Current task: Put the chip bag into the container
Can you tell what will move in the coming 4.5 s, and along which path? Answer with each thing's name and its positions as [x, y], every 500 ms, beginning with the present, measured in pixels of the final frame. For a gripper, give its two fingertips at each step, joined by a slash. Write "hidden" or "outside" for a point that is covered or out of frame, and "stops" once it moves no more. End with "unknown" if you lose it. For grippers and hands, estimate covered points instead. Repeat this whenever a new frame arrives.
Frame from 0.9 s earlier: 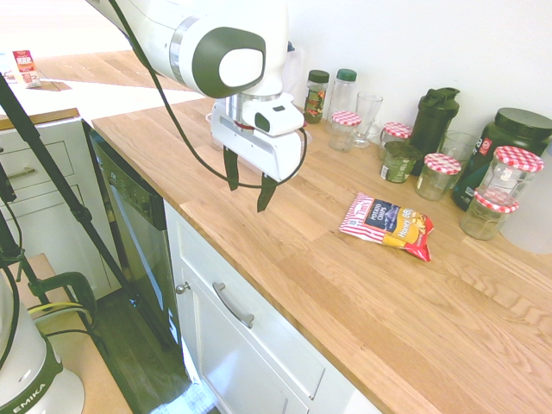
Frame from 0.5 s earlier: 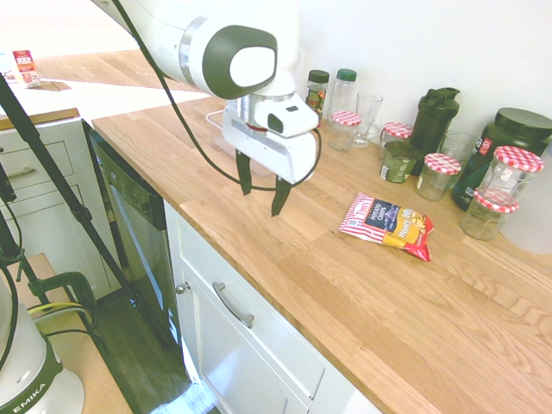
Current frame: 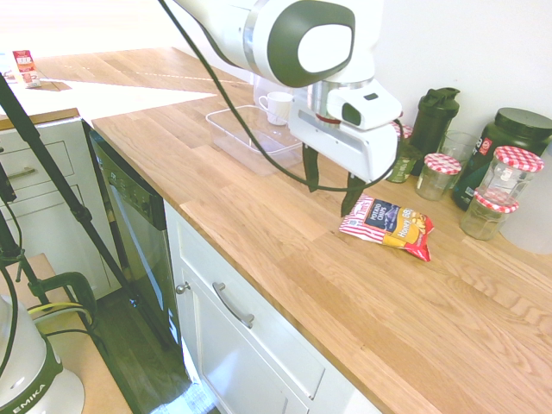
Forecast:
potato chip bag: [387, 224] [387, 224] [387, 224] [388, 223] [392, 224] [387, 215] [358, 192] [307, 161] [264, 134] [263, 141]
gripper: [348, 212]/[318, 189] [375, 233]/[346, 210] [376, 234]/[347, 213] [370, 233]/[346, 215] [367, 232]/[354, 222] [361, 222]/[359, 221] [314, 146]/[314, 146] [251, 112]/[251, 112] [238, 130]/[238, 130] [236, 132]/[236, 132]

